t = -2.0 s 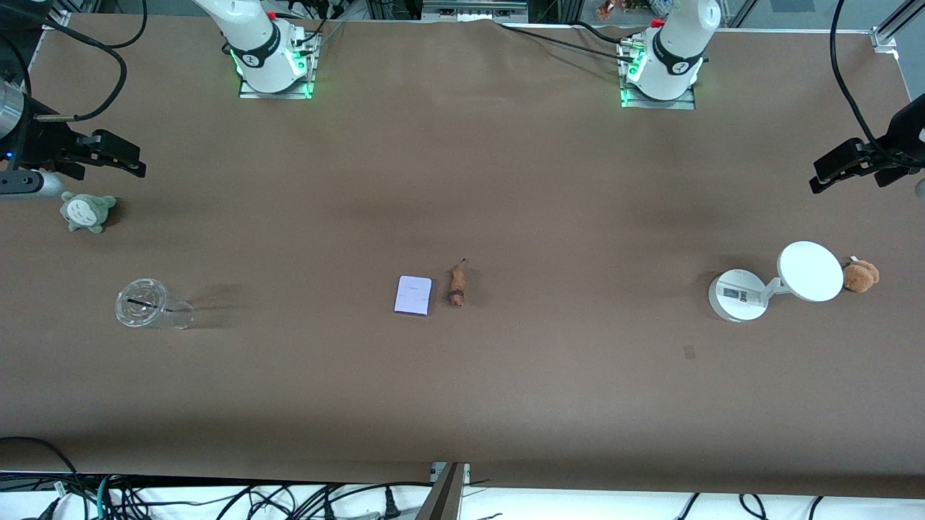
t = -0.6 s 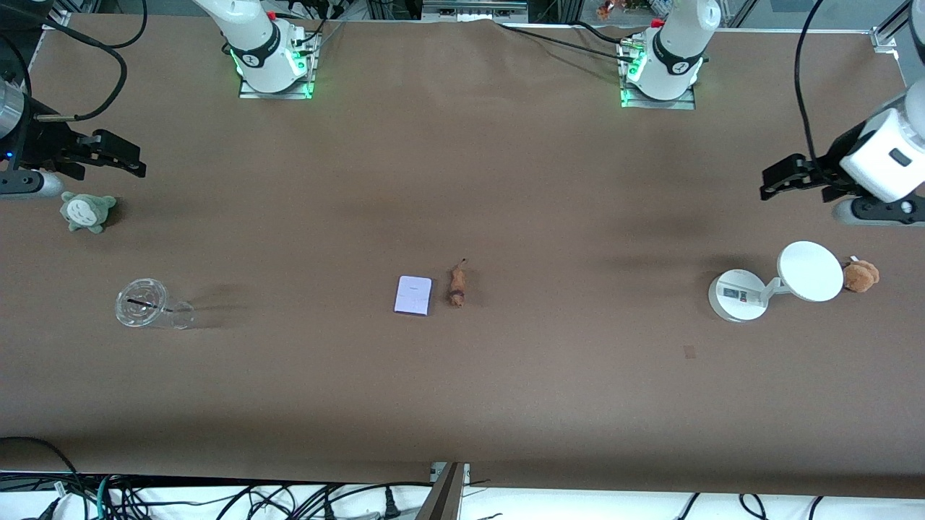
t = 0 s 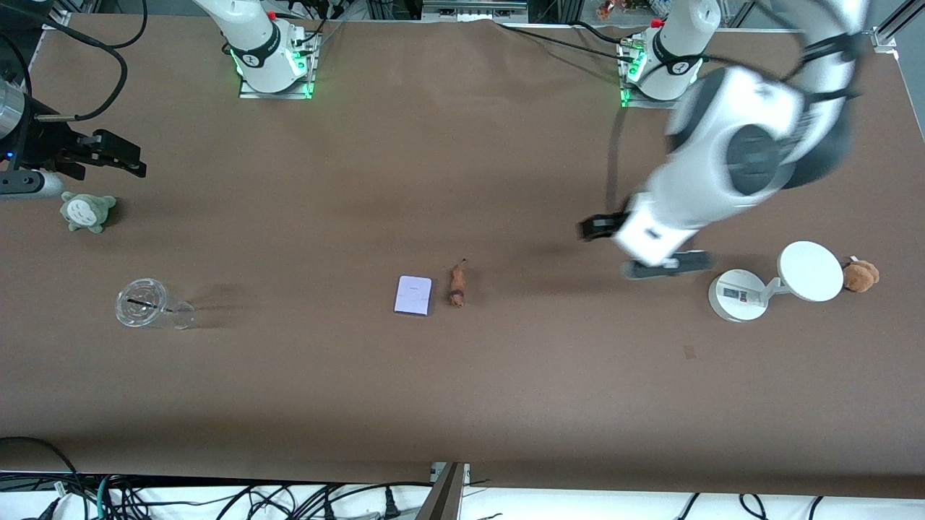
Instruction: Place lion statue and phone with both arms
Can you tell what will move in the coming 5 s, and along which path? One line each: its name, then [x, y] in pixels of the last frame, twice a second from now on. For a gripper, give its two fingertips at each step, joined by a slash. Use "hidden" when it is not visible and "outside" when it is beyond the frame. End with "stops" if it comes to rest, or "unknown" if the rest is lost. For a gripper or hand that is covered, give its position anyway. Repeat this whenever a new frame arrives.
brown lion statue: [457, 285] [457, 285] [457, 285] hidden hidden hidden hidden hidden [678, 324] [683, 312] [681, 303]
robot's left gripper: [583, 236]/[630, 230] [471, 260]/[511, 249] [451, 292]/[489, 283] [435, 293]/[473, 287] [439, 297]/[470, 292] [448, 298]/[463, 296] [486, 320]/[502, 318] [601, 344]/[618, 344] [680, 340]/[694, 341] [661, 330]/[676, 331] [664, 319]/[680, 319]
robot's right gripper: [86, 174]/[141, 172] [88, 176]/[143, 173] [89, 176]/[144, 174] [89, 176]/[144, 174] [89, 176]/[144, 174] [95, 177]/[150, 174] [96, 177]/[150, 174] [114, 182]/[169, 177] [210, 208]/[263, 207] [290, 256]/[336, 262] [343, 285]/[384, 293]

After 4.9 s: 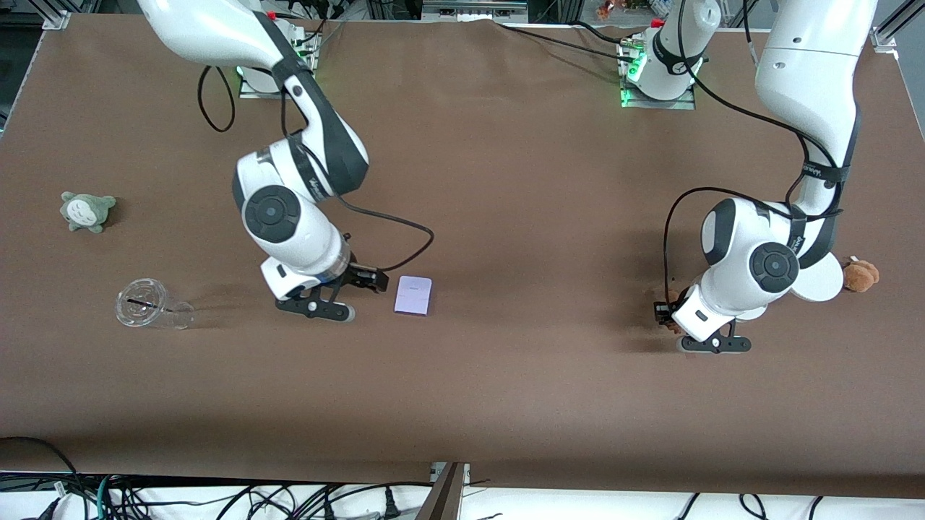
lavender folded phone: [413, 295] [413, 295] [413, 295] [413, 295] [412, 294] [389, 287] [313, 261] [247, 269] [251, 293] [237, 309] [239, 313]
robot's left gripper: [660, 321]/[676, 321] [670, 317]/[685, 317] [672, 318]/[687, 318] [668, 318]/[688, 317] [660, 317]/[698, 316] [646, 312]/[687, 313] [681, 309]/[728, 309] [735, 246]/[789, 246] [758, 199]/[817, 197] [761, 200]/[819, 196] [773, 194]/[832, 188]
robot's right gripper: [334, 281]/[376, 289] [367, 292]/[407, 299] [391, 301]/[429, 305] [393, 304]/[430, 308] [395, 307]/[427, 309] [380, 302]/[413, 304] [304, 275]/[345, 274] [224, 287]/[264, 282] [234, 308]/[269, 304] [219, 325]/[254, 321] [223, 334]/[256, 331]

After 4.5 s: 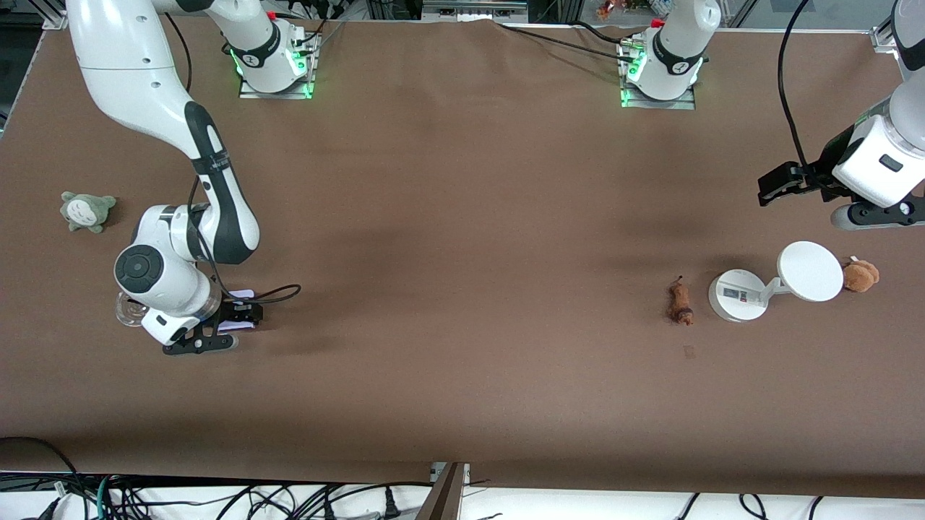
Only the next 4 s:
robot's left gripper: [761, 200]/[819, 196] [772, 195]/[831, 188] [773, 193]/[833, 188] [777, 193]/[837, 188] [770, 195]/[830, 192] stops
robot's right gripper: [219, 324]/[253, 320] [223, 334]/[256, 331] [224, 336]/[263, 331] [208, 323]/[250, 318] [151, 273]/[201, 266] [104, 212]/[161, 207] [94, 186]/[150, 181] [68, 180]/[124, 178] [56, 148]/[110, 148]

